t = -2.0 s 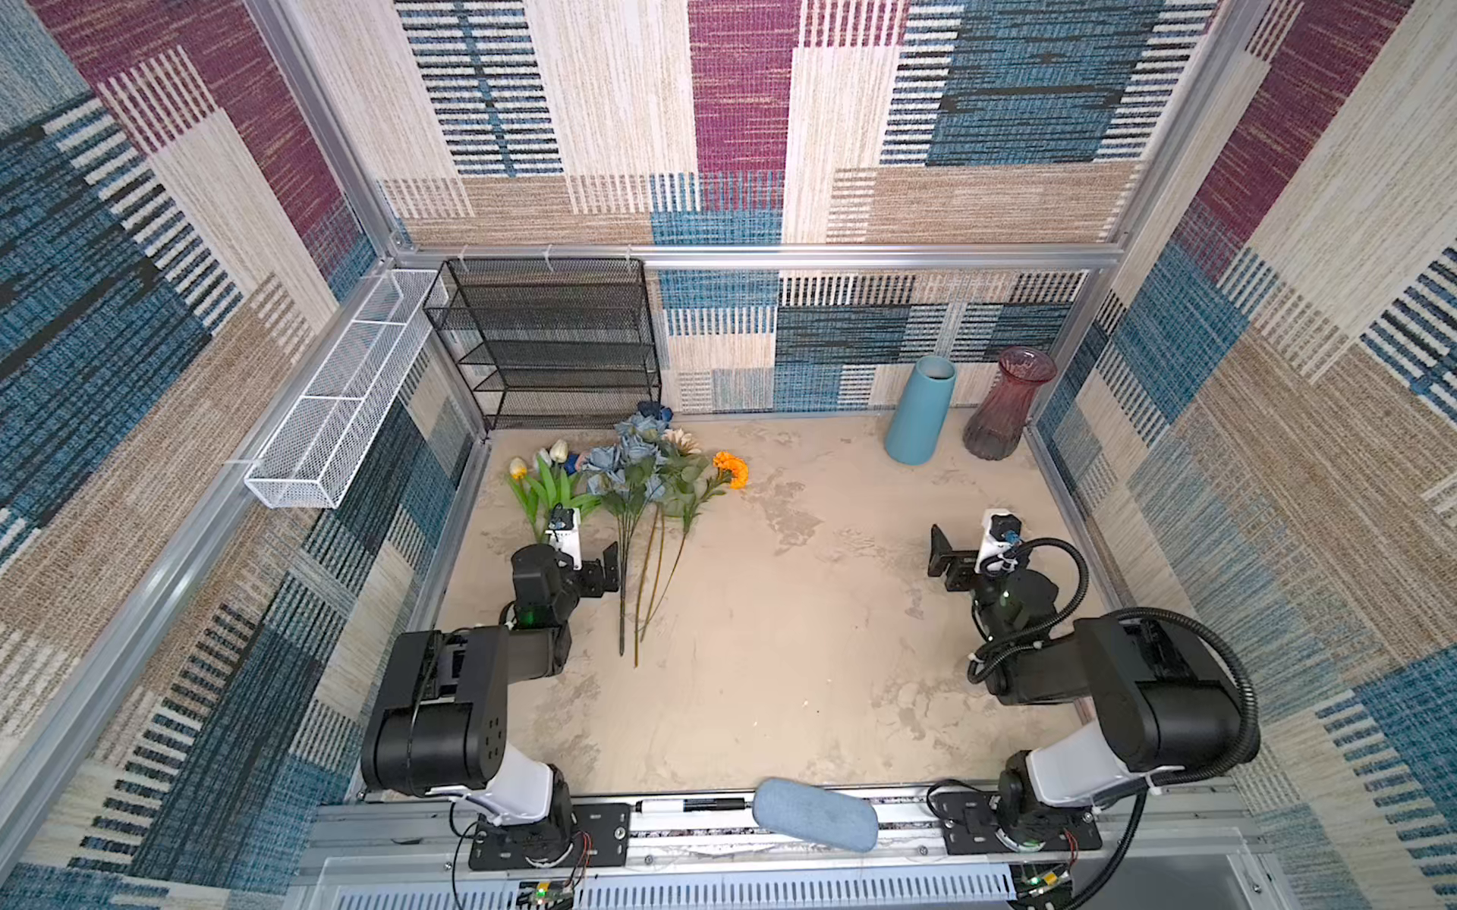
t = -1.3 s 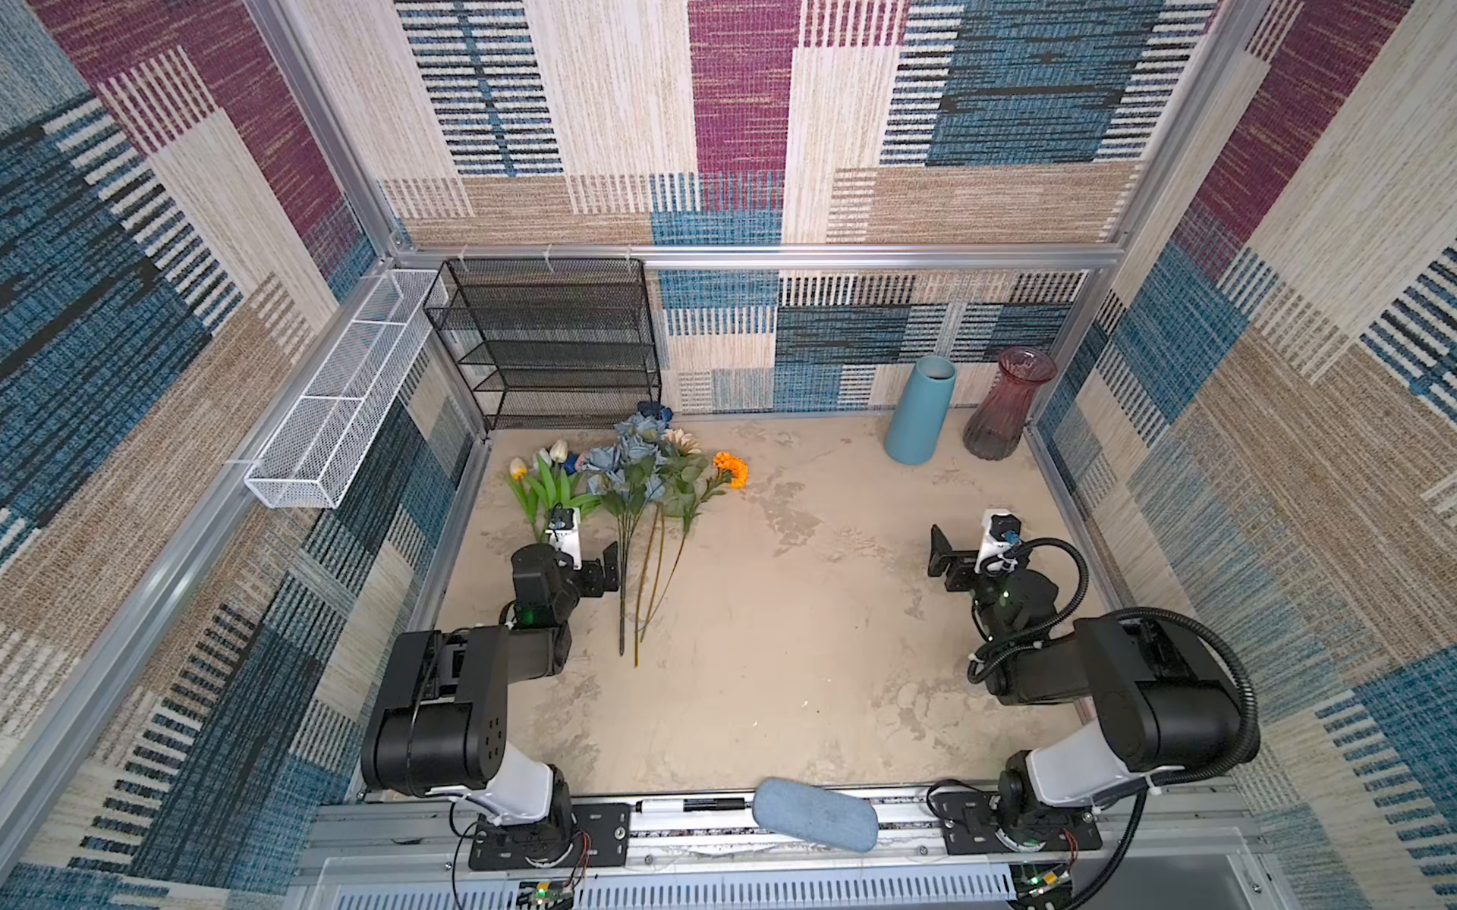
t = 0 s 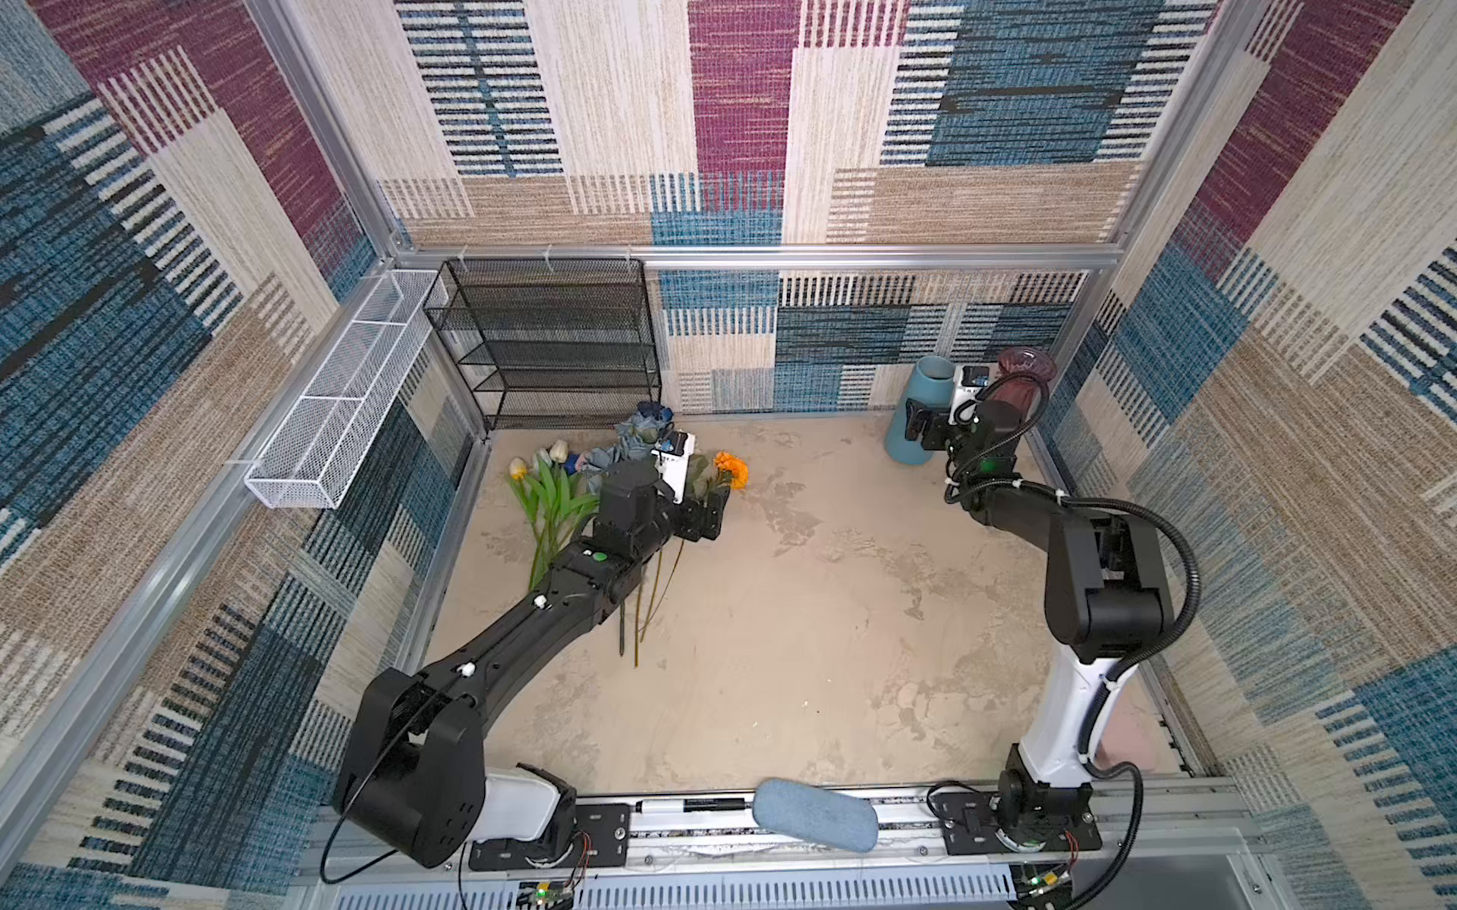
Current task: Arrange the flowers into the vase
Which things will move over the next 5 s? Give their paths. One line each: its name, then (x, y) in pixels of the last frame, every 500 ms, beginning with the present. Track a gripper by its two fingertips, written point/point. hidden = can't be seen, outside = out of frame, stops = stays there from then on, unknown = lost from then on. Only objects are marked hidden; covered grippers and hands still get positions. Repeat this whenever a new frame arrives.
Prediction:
teal vase: (920, 409) (920, 410) (917, 413) (891, 443) (840, 492) (790, 541) stops
robot's left gripper: (676, 474)/(728, 489) (672, 479)/(725, 495) (667, 490)/(720, 507) (672, 499)/(725, 519) (660, 508)/(713, 523) (651, 504)/(703, 516) (611, 500)/(666, 506) (585, 536)/(637, 537) (654, 517)/(685, 524) (673, 526)/(697, 533) (684, 539)/(696, 543)
robot's right gripper: (910, 400)/(961, 401) (902, 381)/(951, 381) (902, 388)/(944, 384) (882, 415)/(922, 405) (777, 528)/(804, 492) (768, 539)/(793, 500) (779, 511)/(817, 465) (804, 488)/(849, 438) (829, 538)/(872, 492) (838, 562)/(880, 517) (845, 563)/(888, 518)

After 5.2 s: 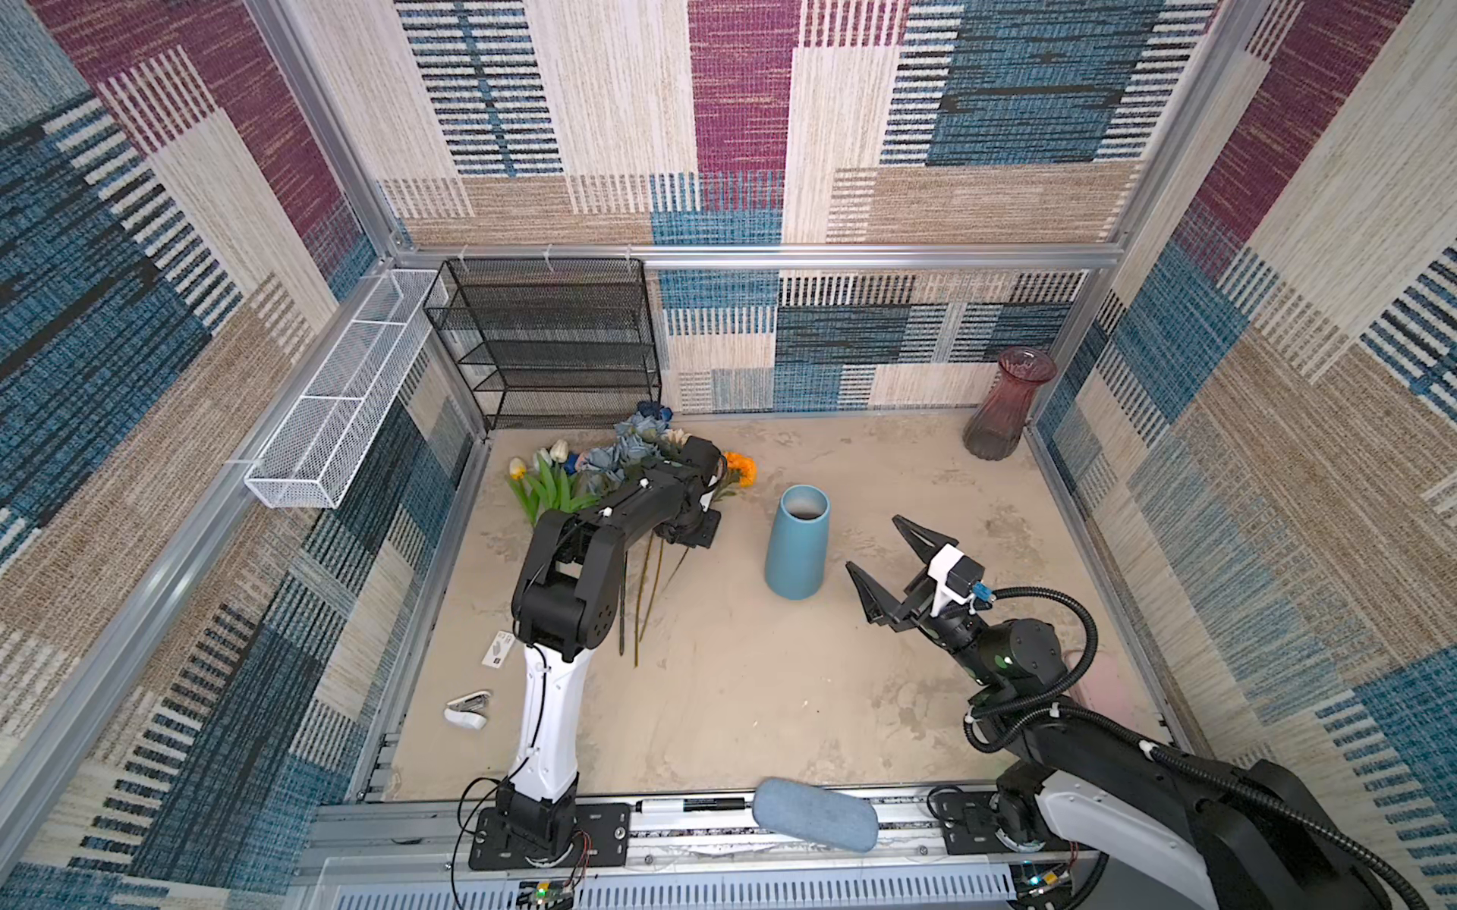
orange flower: (703, 519) (710, 514) (742, 438) (776, 359) (806, 321) (813, 380) (804, 432) (801, 487) (763, 494) (764, 476) (763, 480)
robot's left gripper: (691, 540)/(693, 541) (695, 532)/(696, 533) (710, 479)/(711, 479) (758, 406)/(759, 406) (802, 371)/(802, 372) (804, 425)/(805, 426) (800, 470)/(800, 470) (784, 477)/(802, 493) (712, 479)/(740, 495) (628, 506)/(661, 509) (602, 549)/(634, 547)
robot's right gripper: (849, 563)/(894, 519) (855, 559)/(902, 517) (853, 557)/(901, 518) (851, 562)/(898, 522) (849, 567)/(895, 527) (844, 567)/(890, 527) (833, 566)/(877, 526) (827, 566)/(869, 526) (824, 569)/(865, 527) (822, 573)/(862, 529) (811, 595)/(842, 543)

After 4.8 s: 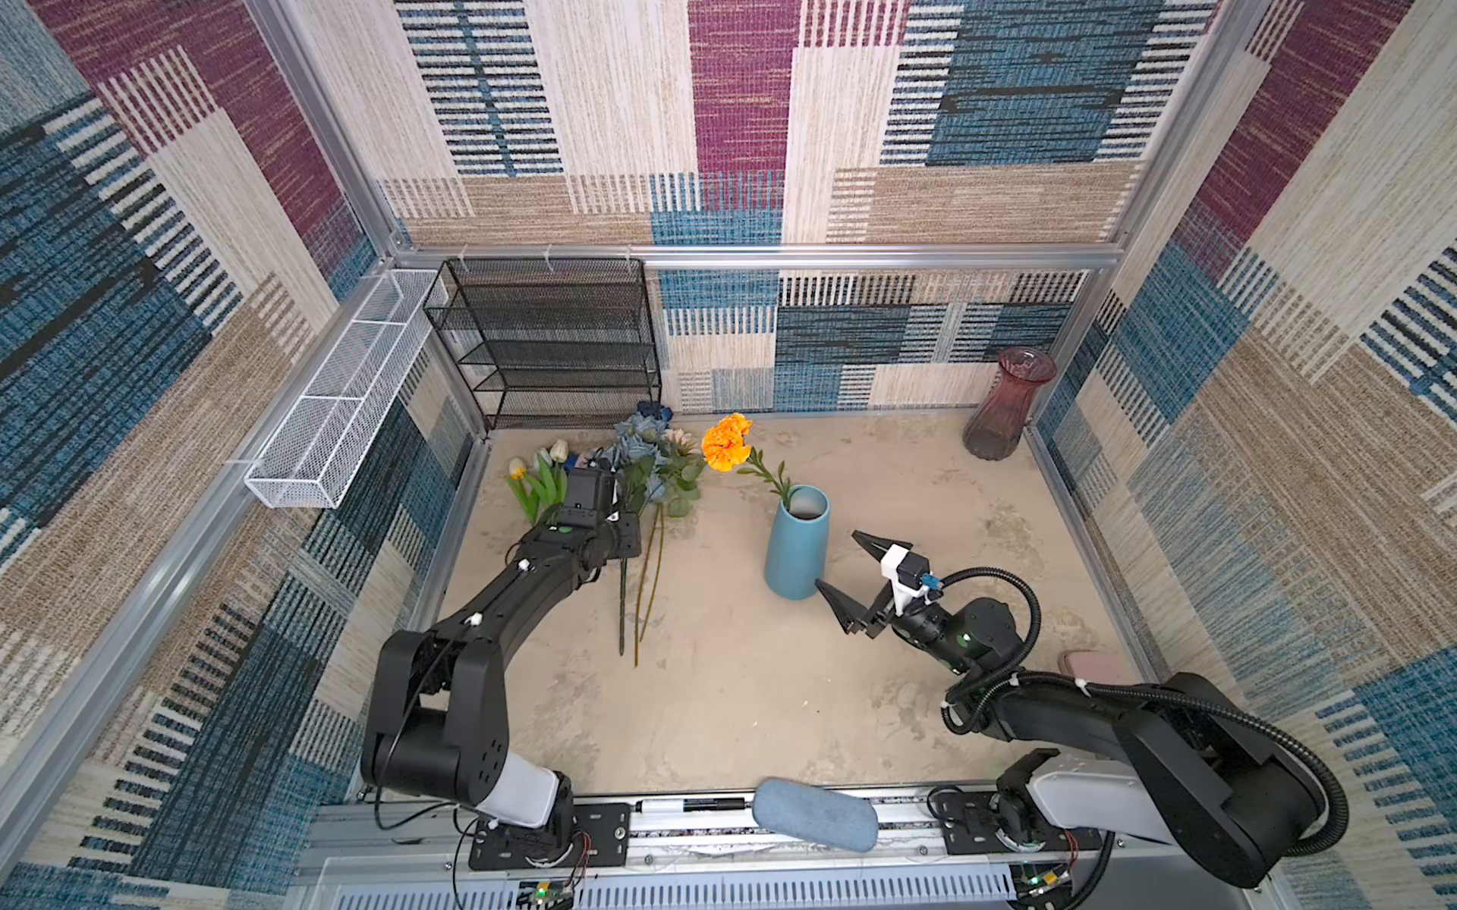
pale blue rose bunch: (628, 494) (628, 494) (626, 492) (617, 468) (615, 413) (750, 362) (867, 322) (875, 330) (880, 343) (875, 372) (856, 447)
robot's left gripper: (602, 533)/(634, 530) (610, 558)/(633, 558) (620, 554)/(624, 554) (611, 538)/(614, 538) (616, 512)/(620, 513) (723, 437)/(727, 440) (846, 436)/(849, 439) (852, 427)/(855, 429) (835, 423)/(839, 425) (832, 451)/(836, 454) (820, 464)/(835, 473)

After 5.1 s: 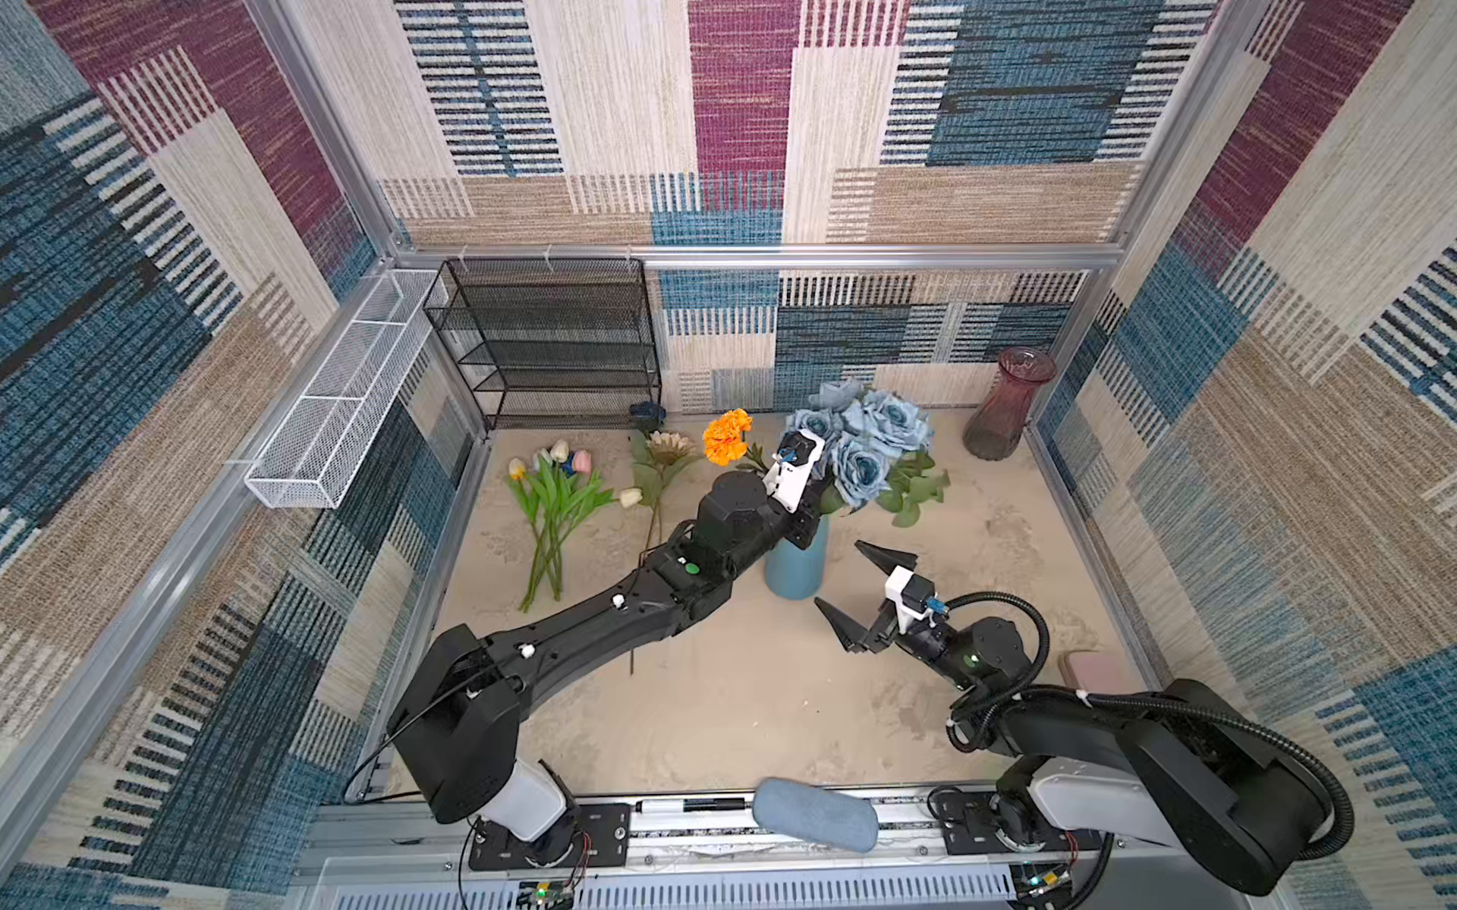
cream sunflower: (651, 516) (651, 516) (651, 516) (651, 516) (651, 516) (649, 516) (648, 509) (652, 478) (692, 375) (797, 350) (831, 335)
robot's left gripper: (816, 467)/(831, 477) (767, 469)/(792, 488) (624, 504)/(651, 507) (636, 521)/(657, 521) (641, 535)/(655, 536) (646, 538)/(649, 538) (650, 531)/(653, 531) (645, 521)/(648, 521) (699, 457)/(702, 459) (786, 430)/(790, 433) (811, 394)/(815, 397)

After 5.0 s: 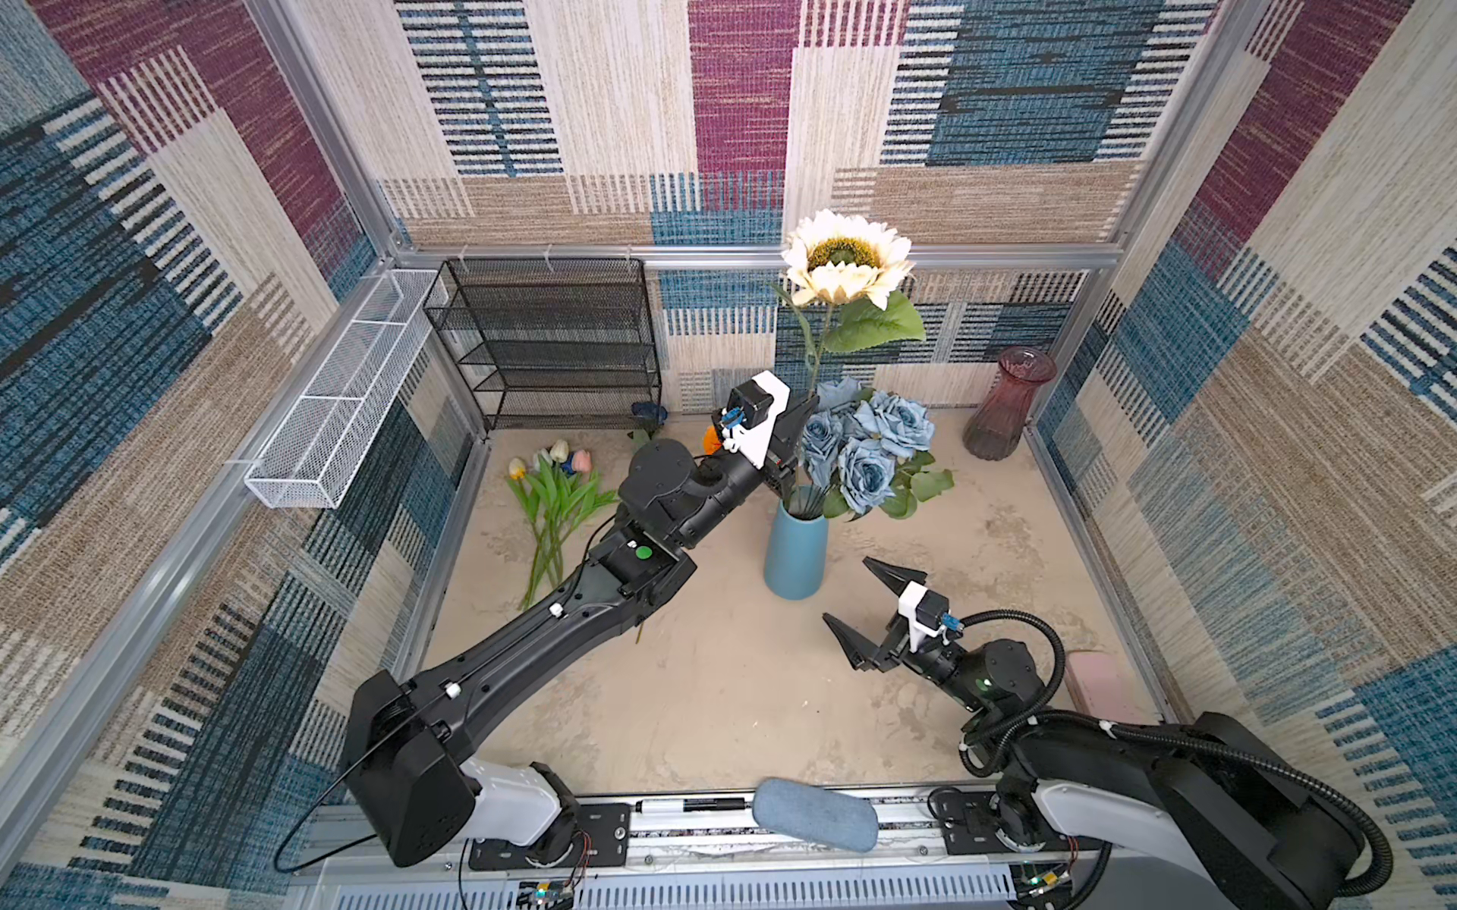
cream sunflower: (833, 334) (832, 362) (819, 390) (797, 449) (794, 447) stops
robot's left gripper: (813, 395)/(816, 397) (809, 421)/(812, 423) (802, 439)/(806, 441) (787, 442)/(804, 453) (787, 458)/(802, 469) (730, 481)/(751, 495) (627, 517)/(661, 519) (654, 521)/(683, 523) (653, 504)/(678, 506) (664, 508)/(670, 509) (672, 542)/(673, 542)

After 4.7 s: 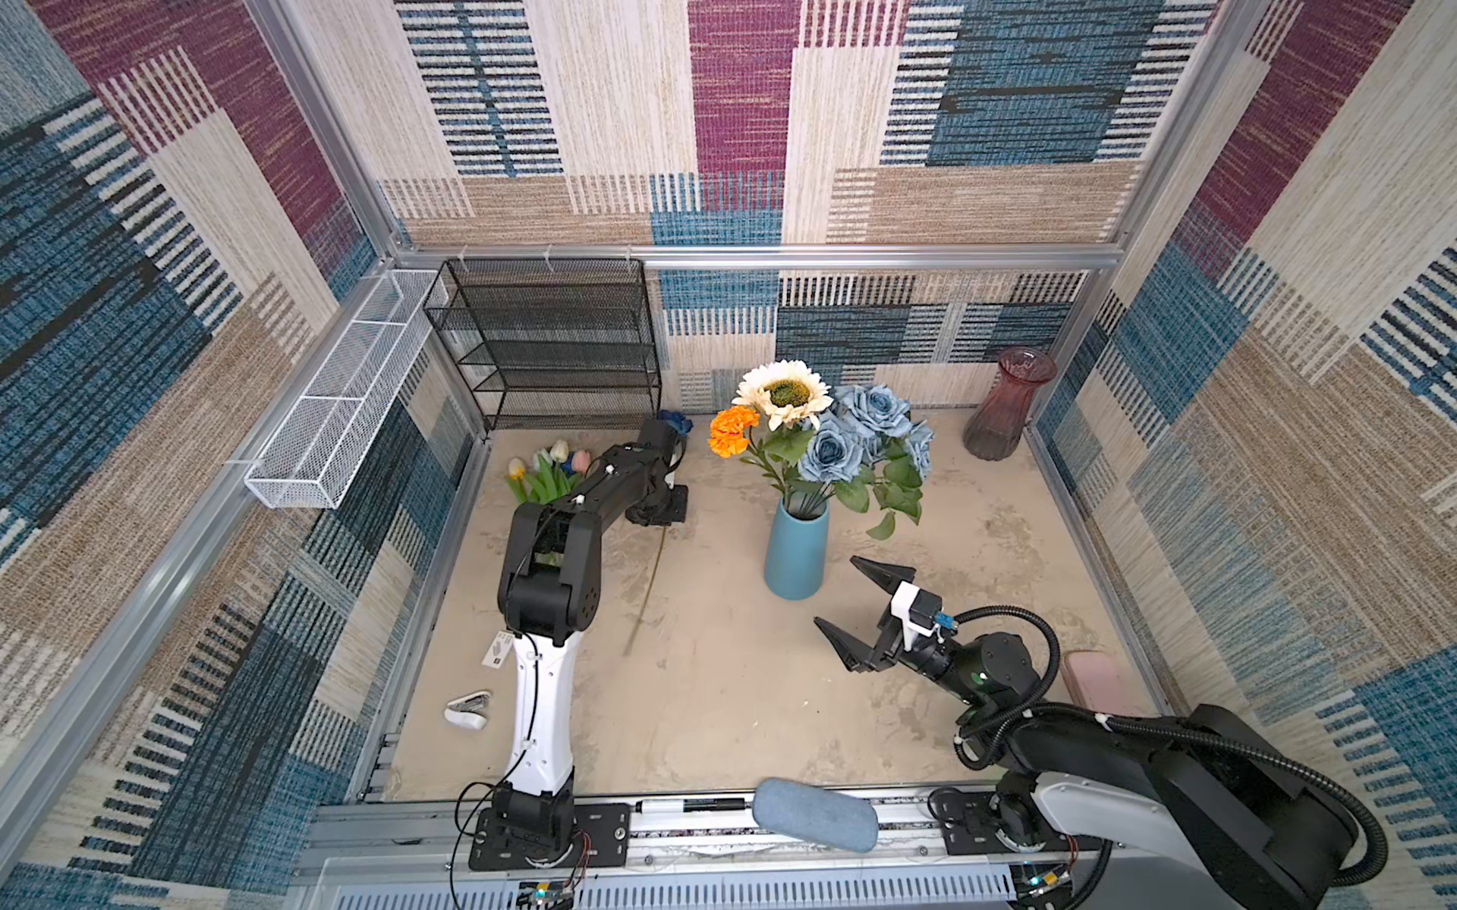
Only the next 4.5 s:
deep blue single rose: (665, 505) (669, 489) (610, 366) (655, 352) (710, 346) (748, 349) (739, 340) (755, 352) (746, 349) (738, 351)
robot's left gripper: (669, 521)/(671, 521) (667, 523)/(669, 523) (649, 460)/(651, 461) (740, 449)/(741, 452) (782, 434)/(783, 437) (803, 449)/(804, 451) (799, 438)/(800, 440) stops

